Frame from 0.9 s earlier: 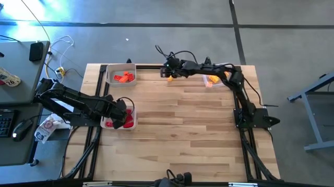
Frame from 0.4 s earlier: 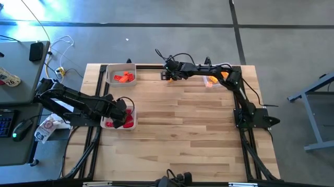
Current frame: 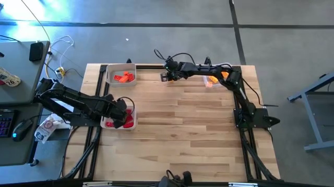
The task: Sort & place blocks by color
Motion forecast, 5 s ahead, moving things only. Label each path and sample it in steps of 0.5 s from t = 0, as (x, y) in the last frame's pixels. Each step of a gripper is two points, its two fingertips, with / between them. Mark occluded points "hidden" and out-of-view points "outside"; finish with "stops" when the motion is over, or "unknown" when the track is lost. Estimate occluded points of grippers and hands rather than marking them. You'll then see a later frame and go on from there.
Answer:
small yellow-orange block: (170, 78) hidden hidden hidden hidden hidden (211, 81) (211, 81) hidden (211, 81) (211, 81)
robot's left gripper: (118, 109)/(120, 114) (119, 110)/(121, 115) (118, 114)/(120, 120) (125, 117)/(126, 123) (129, 111)/(129, 117) (129, 104)/(128, 110) (129, 105)/(128, 111) (128, 105)/(128, 111) (128, 105)/(128, 111) (128, 107)/(127, 113) (132, 113)/(130, 119)
robot's right gripper: (169, 78)/(171, 78) (170, 79)/(171, 78) (179, 76)/(181, 75) (195, 72)/(197, 70) (209, 70)/(211, 69) (213, 76)/(215, 75) (213, 76)/(216, 74) (210, 73)/(215, 69) (199, 78)/(203, 74) (198, 93)/(200, 89) (201, 106)/(201, 101)

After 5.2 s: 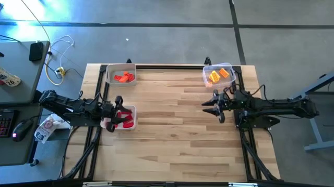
robot's right gripper: (202, 109)/(201, 105) (206, 111)/(205, 107) (209, 112)/(208, 109) (210, 111)/(209, 107) (209, 106)/(209, 103) (210, 99)/(210, 96) stops

